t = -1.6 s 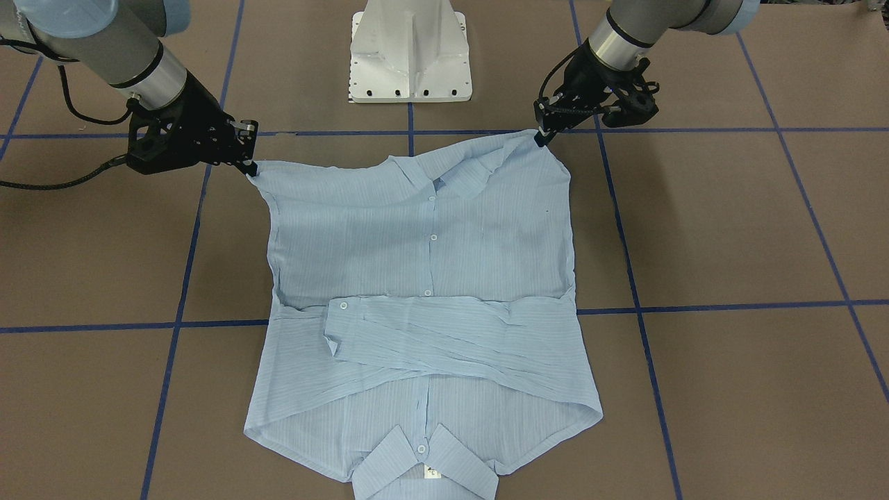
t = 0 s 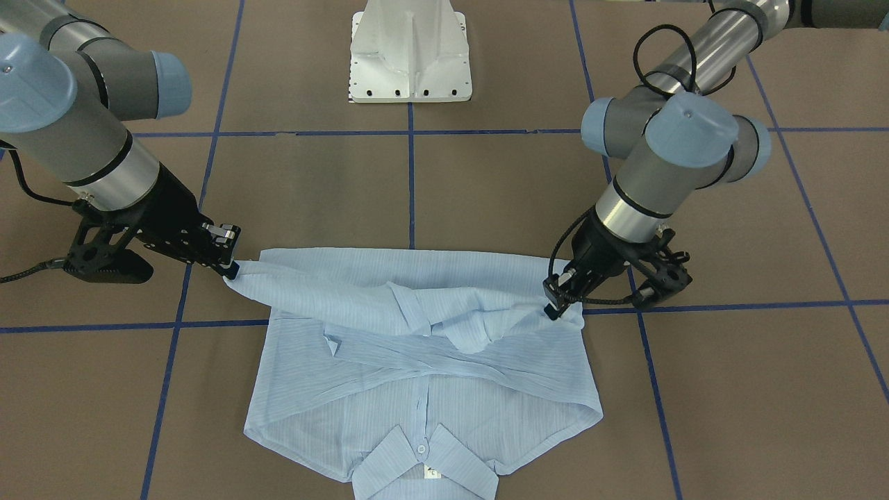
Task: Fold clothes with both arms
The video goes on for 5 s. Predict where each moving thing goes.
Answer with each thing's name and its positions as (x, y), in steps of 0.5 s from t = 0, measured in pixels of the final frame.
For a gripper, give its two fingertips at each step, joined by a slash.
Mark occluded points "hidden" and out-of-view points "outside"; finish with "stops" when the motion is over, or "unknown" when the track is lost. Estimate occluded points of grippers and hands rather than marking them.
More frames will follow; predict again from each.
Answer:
light blue shirt: (424, 362) (424, 364) (424, 365) (424, 365) (424, 365) (424, 365) (424, 365) (419, 363) (398, 350) (376, 338) (352, 301)
robot's left gripper: (554, 341)/(554, 341) (574, 368)/(574, 368) (574, 371)/(573, 371) (574, 366)/(563, 372) (598, 357)/(563, 378) (602, 350)/(567, 369) (603, 346)/(567, 365) (603, 346)/(567, 365) (602, 346)/(567, 365) (600, 344)/(564, 362) (597, 332)/(561, 348)
robot's right gripper: (234, 290)/(234, 290) (249, 329)/(249, 329) (253, 361)/(253, 361) (258, 371)/(244, 369) (273, 356)/(220, 354) (285, 309)/(238, 309) (286, 299)/(254, 300) (287, 295)/(261, 296) (272, 288)/(270, 288) (247, 264)/(247, 264) (224, 180)/(224, 180)

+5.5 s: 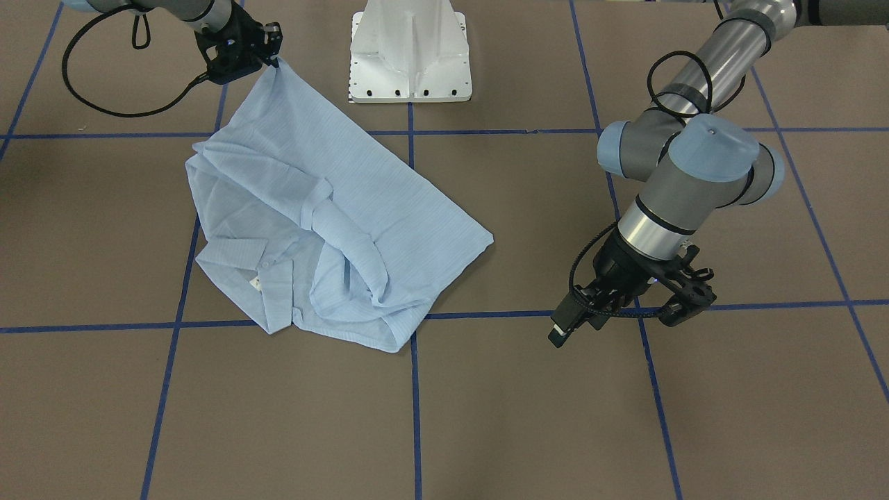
light blue shirt: (324, 222) (322, 211) (321, 200) (321, 200) (321, 200) (321, 200) (321, 200) (321, 200) (340, 224) (360, 250) (383, 279)
robot's left gripper: (592, 328)/(555, 343) (583, 323)/(546, 337) (534, 291)/(494, 298) (489, 238)/(447, 244) (484, 219)/(444, 228) (475, 217)/(447, 224) (465, 218)/(451, 221) (453, 215)/(453, 215) (471, 239)/(471, 239) (479, 303)/(479, 303) (500, 391)/(500, 392)
robot's right gripper: (275, 68)/(275, 68) (291, 42)/(280, 47) (309, 68)/(271, 85) (313, 87)/(269, 110) (314, 93)/(269, 116) (313, 95)/(268, 117) (311, 97)/(265, 119) (309, 101)/(263, 122) (307, 105)/(262, 126) (304, 117)/(258, 136) (303, 124)/(256, 142)

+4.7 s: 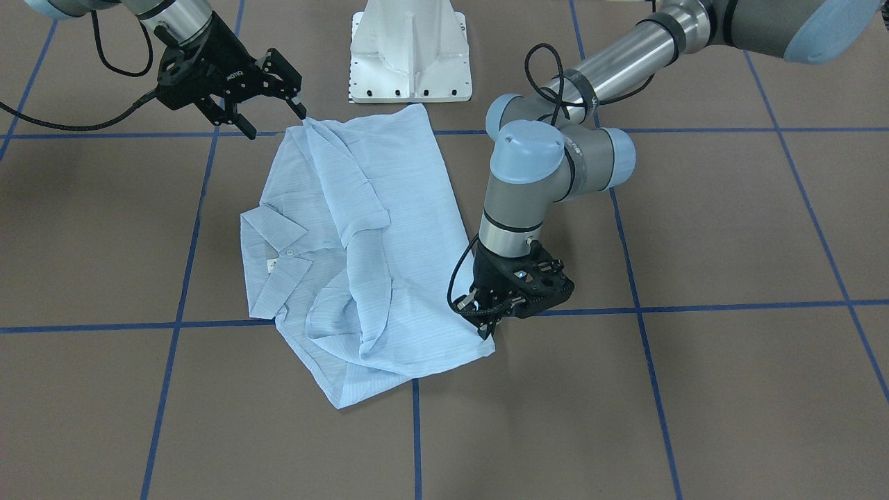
light blue shirt: (367, 258) (391, 289) (408, 311) stops
robot's left gripper: (484, 333)/(483, 333) (512, 410)/(511, 410) (534, 424)/(521, 429) (553, 402)/(502, 413) (602, 317)/(555, 315) (622, 283)/(577, 278) (623, 282)/(578, 277) (621, 285)/(577, 280) (618, 287)/(574, 283) (613, 290)/(569, 286) (606, 289)/(561, 284)
robot's right gripper: (304, 118)/(258, 137) (302, 129)/(255, 146) (301, 137)/(254, 152) (314, 151)/(267, 165) (360, 174)/(310, 184) (405, 204)/(358, 216) (418, 205)/(374, 217) (409, 211)/(367, 221) (397, 217)/(354, 227) (366, 230)/(322, 239) (336, 233)/(289, 245)

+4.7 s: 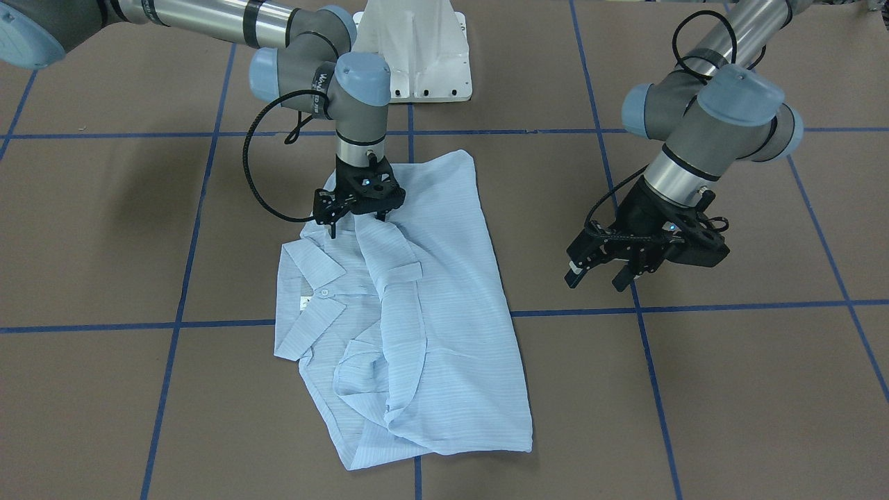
robot's left gripper: (610, 289)/(566, 285) (604, 289)/(560, 284) (596, 287)/(552, 283) (594, 287)/(550, 282) (593, 287)/(549, 283) (595, 288)/(552, 284) (598, 290)/(555, 287) (599, 292)/(557, 291) (596, 292)/(553, 290) (584, 290)/(542, 288) (580, 289)/(536, 287)
robot's right gripper: (352, 231)/(307, 242) (329, 235)/(281, 247) (297, 245)/(248, 256) (280, 254)/(228, 267) (324, 266)/(271, 282) (382, 309)/(330, 327) (398, 318)/(349, 335) (394, 320)/(346, 336) (372, 337)/(322, 353) (301, 374)/(244, 394) (276, 387)/(215, 412)

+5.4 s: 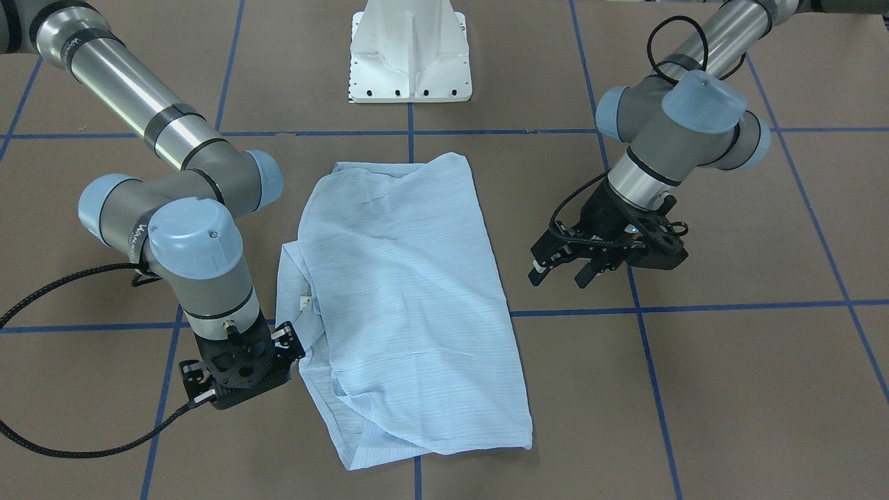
robot's left gripper: (567, 276)/(524, 272) (517, 205)/(476, 207) (479, 155)/(445, 163) (470, 151)/(445, 158) (469, 155)/(445, 162) (465, 162)/(441, 169) (461, 166)/(445, 171) (453, 170)/(452, 170) stops
robot's right gripper: (288, 356)/(230, 381) (294, 269)/(243, 287) (295, 218)/(247, 229) (295, 209)/(247, 219) (295, 209)/(247, 220) (295, 209)/(247, 220) (293, 210)/(245, 220) (298, 206)/(251, 215) (340, 182)/(298, 180) (359, 173)/(319, 160) (364, 177)/(327, 160)

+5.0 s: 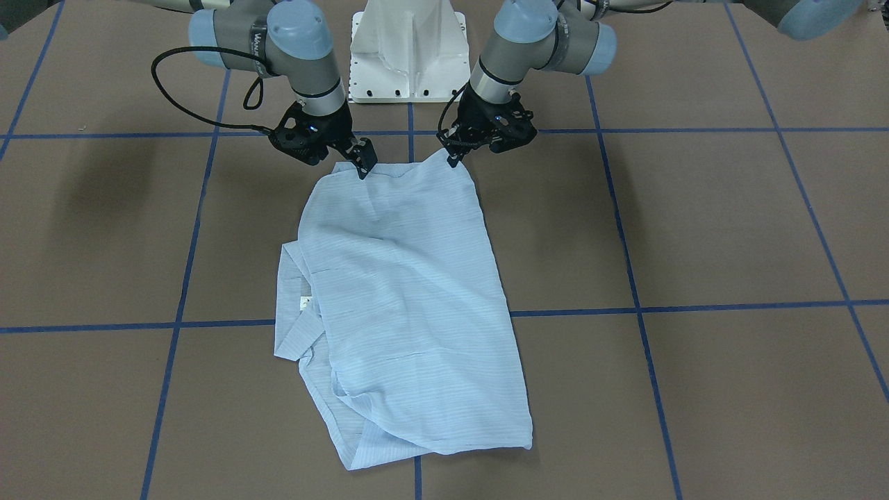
light blue shirt: (406, 311) (406, 311) (405, 311) (405, 309) (404, 307) (402, 288) (397, 250) (393, 218) (395, 203) (396, 203) (397, 217)
robot's left gripper: (451, 165)/(451, 166) (451, 166)/(451, 166) (451, 166)/(451, 166) (452, 167)/(452, 168) (453, 169)/(453, 169) (450, 161)/(449, 161) (445, 122)/(445, 122) (438, 65)/(438, 65) (446, 44)/(445, 44) (454, 93)/(454, 93) (468, 146)/(468, 146)
robot's right gripper: (363, 176)/(326, 159) (368, 184)/(332, 166) (364, 186)/(331, 169) (362, 183)/(340, 173) (355, 176)/(354, 176) (363, 162)/(362, 161) (356, 123)/(355, 122) (362, 69)/(361, 69) (365, 70)/(364, 70) (385, 117)/(384, 116) (380, 166)/(379, 166)

